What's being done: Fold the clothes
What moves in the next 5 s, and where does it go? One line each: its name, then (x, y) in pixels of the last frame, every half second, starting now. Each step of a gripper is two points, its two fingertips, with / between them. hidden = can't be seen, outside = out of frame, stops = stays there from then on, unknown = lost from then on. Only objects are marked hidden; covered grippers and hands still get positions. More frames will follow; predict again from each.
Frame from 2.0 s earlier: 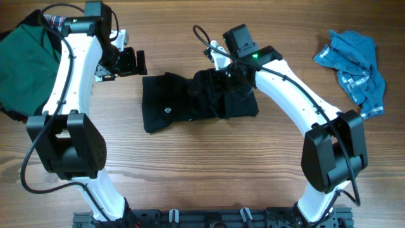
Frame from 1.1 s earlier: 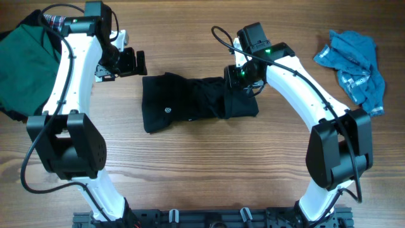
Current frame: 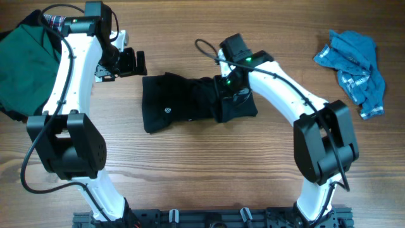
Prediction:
robot's left gripper: (117, 79)/(146, 74) (117, 79)/(146, 74) (129, 79)/(156, 71) (144, 96)/(167, 86) (172, 89)/(183, 86) (177, 93)/(177, 93) (180, 98)/(180, 98) stops
robot's right gripper: (219, 94)/(219, 94) (190, 95)/(214, 88) (201, 70)/(228, 64) (225, 76)/(253, 72) (225, 85)/(245, 80) (228, 83)/(232, 83) (199, 94)/(199, 94) (222, 91)/(222, 91) (234, 88)/(238, 88) (247, 90)/(254, 89) (242, 97)/(252, 95)

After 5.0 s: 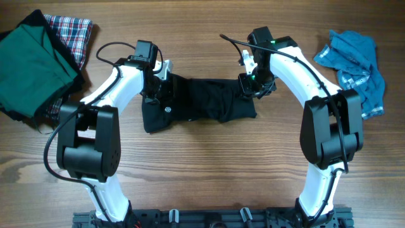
black garment with white logo: (194, 101) (194, 101) (206, 99) stops
robot's left gripper: (177, 98)/(177, 98) (177, 98)/(177, 98) (177, 99)/(177, 99) (171, 97)/(172, 97) (153, 90)/(161, 88) (145, 102)/(151, 99) (147, 105)/(156, 100) (149, 101)/(159, 97) (157, 98)/(167, 94) (169, 97)/(178, 93) (165, 98)/(174, 95)
robot's right gripper: (242, 97)/(252, 95) (246, 98)/(246, 98) (257, 93)/(279, 94) (248, 77)/(267, 77) (240, 85)/(241, 85) (244, 86)/(244, 86) (248, 86)/(251, 86) (248, 87)/(252, 87) stops

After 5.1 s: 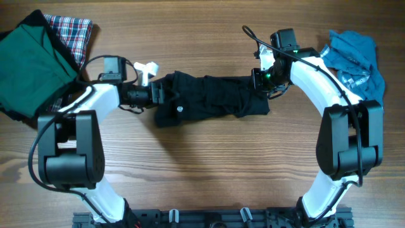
black garment with white logo: (208, 98) (205, 95) (189, 89) (180, 82) (193, 83) (201, 86) (209, 89) (212, 88) (208, 83) stops
robot's left gripper: (170, 98)/(178, 96) (178, 96)/(178, 96) (155, 93)/(155, 93) (150, 70)/(150, 70) (176, 71)/(176, 71) (200, 76)/(200, 77) (215, 91)/(216, 91) (216, 64)/(241, 76) (170, 42)/(199, 45) (116, 61)/(142, 50) (106, 70)/(132, 57)
robot's right gripper: (249, 88)/(255, 88) (244, 88)/(260, 89) (242, 81)/(258, 82) (239, 85)/(240, 85) (222, 91)/(223, 91) (218, 95)/(220, 95) (248, 46)/(265, 54) (247, 47)/(264, 55) (242, 42)/(261, 45) (209, 78)/(209, 78) (204, 94)/(223, 83)

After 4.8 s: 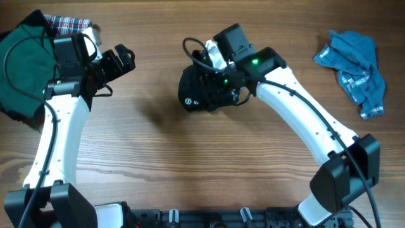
black garment with white logo: (208, 83) (208, 84) (208, 84) (223, 83) stops
robot's left gripper: (107, 68)/(132, 55) (105, 72)/(131, 59) (105, 74)/(131, 60) (105, 74)/(131, 61) (111, 78)/(135, 65) (139, 67)/(160, 60) (127, 73)/(151, 63) (127, 74)/(151, 65) stops
robot's right gripper: (203, 90)/(222, 80) (205, 98)/(222, 87) (224, 85)/(224, 85) (232, 92)/(256, 87) (227, 48)/(248, 44) (204, 71)/(204, 71) (202, 84)/(202, 84) (212, 75)/(212, 75) (209, 46)/(209, 46) (208, 57)/(208, 57) (211, 69)/(211, 68)

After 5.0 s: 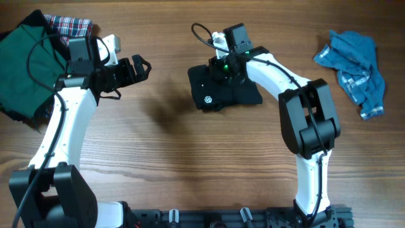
black garment with white logo: (224, 85) (228, 85) (228, 85) (228, 85) (227, 82) (223, 73) (220, 65) stops
robot's left gripper: (124, 75)/(149, 67) (122, 73)/(149, 67) (122, 67)/(149, 62) (102, 77)/(128, 66) (101, 77)/(128, 66) (101, 77)/(128, 66) (102, 81)/(128, 70) (106, 81)/(132, 70) (110, 80)/(137, 70) stops
robot's right gripper: (211, 69)/(211, 68) (221, 53)/(235, 51) (218, 70)/(229, 69) (215, 79)/(215, 79) (216, 97)/(216, 97) (242, 93)/(242, 92) (241, 72)/(241, 72) (248, 63)/(260, 64) (256, 59)/(270, 67) (249, 42)/(253, 43) (219, 49)/(219, 49)

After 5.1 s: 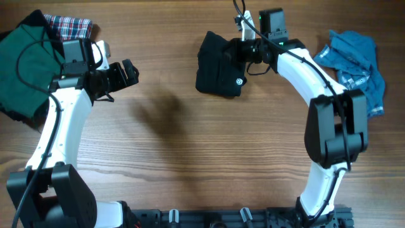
black garment with white logo: (223, 65) (223, 65) (224, 65) (225, 65) (226, 65) (226, 65) (226, 65) (226, 65) (226, 65) (226, 65) (235, 65)
robot's left gripper: (111, 83)/(137, 73) (111, 84)/(137, 74) (111, 84)/(137, 74) (111, 84)/(137, 74) (111, 81)/(138, 72) (131, 69)/(159, 68) (132, 69)/(160, 69) (156, 59)/(181, 60) (185, 77)/(199, 71) (196, 76)/(209, 72) (222, 70)/(234, 68)
robot's right gripper: (220, 51)/(220, 51) (229, 54)/(229, 54) (236, 43)/(239, 44) (235, 49)/(242, 53) (244, 37)/(260, 43) (248, 58)/(265, 71) (233, 73)/(253, 81) (249, 57)/(269, 68) (271, 43)/(294, 51) stops

